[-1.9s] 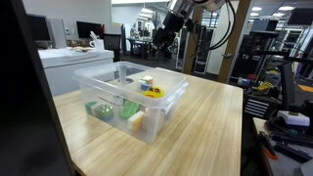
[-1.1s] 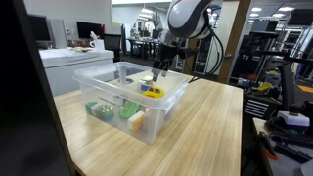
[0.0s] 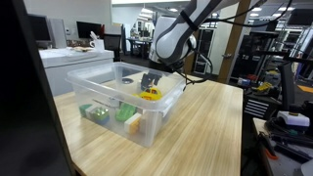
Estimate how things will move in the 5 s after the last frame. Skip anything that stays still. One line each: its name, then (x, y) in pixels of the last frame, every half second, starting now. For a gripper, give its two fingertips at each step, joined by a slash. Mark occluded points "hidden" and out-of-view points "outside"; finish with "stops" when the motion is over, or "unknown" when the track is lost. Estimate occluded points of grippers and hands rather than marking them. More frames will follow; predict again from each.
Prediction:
blue toy block: (146, 87) (145, 87) (146, 86) (151, 79) (151, 61) (146, 66) (144, 102) stops
gripper: (155, 85)/(145, 91) (151, 86)/(142, 92) (147, 87)/(142, 90) (152, 84)/(149, 86) (151, 59)/(148, 59) (141, 52)/(138, 52) (145, 59)/(139, 60) (156, 49)/(146, 49) (165, 52)/(156, 53) (162, 66)/(155, 71) (156, 71)/(152, 80)

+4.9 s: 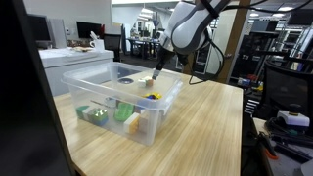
white toy block: (142, 84) (142, 84) (142, 84) (142, 84) (142, 84) (142, 84) (143, 84) (146, 86) (148, 88) stops
gripper: (157, 70)/(153, 79) (152, 72)/(150, 82) (146, 74)/(142, 84) (141, 75)/(135, 85) (139, 75)/(133, 84) (139, 77)/(132, 86) (139, 80)/(133, 89) (142, 81)/(136, 90) (144, 86)/(137, 94) (148, 81)/(143, 90) (153, 82)/(149, 90)

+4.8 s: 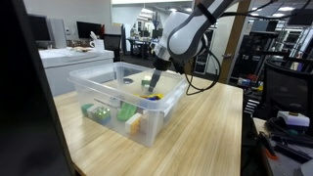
white toy block: (148, 88) (148, 88) (148, 88) (149, 87) (154, 83) (151, 65) (144, 76) (136, 96) (135, 100) (134, 104) (134, 104)
gripper: (153, 83)/(150, 91) (151, 82)/(147, 91) (149, 85)/(145, 94) (147, 89)/(144, 93) (154, 84)/(151, 87) (149, 64)/(146, 66) (135, 56)/(130, 57) (147, 55)/(140, 57) (169, 60)/(162, 63) (184, 75)/(174, 78) (169, 75)/(154, 77)

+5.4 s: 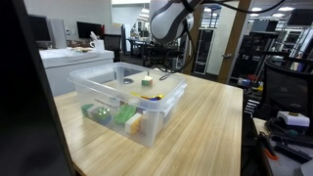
clear plastic bin: (128, 101) (128, 101) (128, 101) (128, 101) (128, 101) (126, 101) (125, 101) (125, 101) (125, 101) (123, 101) (121, 101)
green and orange block stack: (147, 81) (147, 81) (146, 81) (145, 81) (145, 81) (144, 81) (143, 78) (142, 79) (140, 79) (128, 66) (106, 45)
green, white and blue blocks: (96, 113) (96, 113) (96, 113) (96, 113) (96, 114) (95, 114) (94, 115) (94, 115) (94, 115) (93, 116) (91, 118)
gripper: (165, 75)/(149, 75) (167, 80)/(153, 80) (165, 82)/(151, 82) (166, 81)/(152, 82) (161, 77)/(147, 77) (155, 77)/(141, 77) (150, 82)/(137, 80) (147, 83)/(137, 81) (144, 82)/(138, 81) (132, 73)/(126, 70) (106, 50)/(98, 45)

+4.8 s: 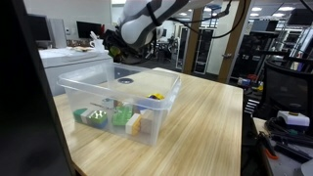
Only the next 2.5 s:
green and orange block stack: (115, 51) (93, 36) (91, 46) (110, 83) (121, 105) (121, 106)
gripper: (117, 58)/(110, 54) (87, 37)/(77, 29) (95, 59)/(84, 54) (125, 75)/(116, 73) (132, 74)/(118, 73) (125, 68)/(107, 65)

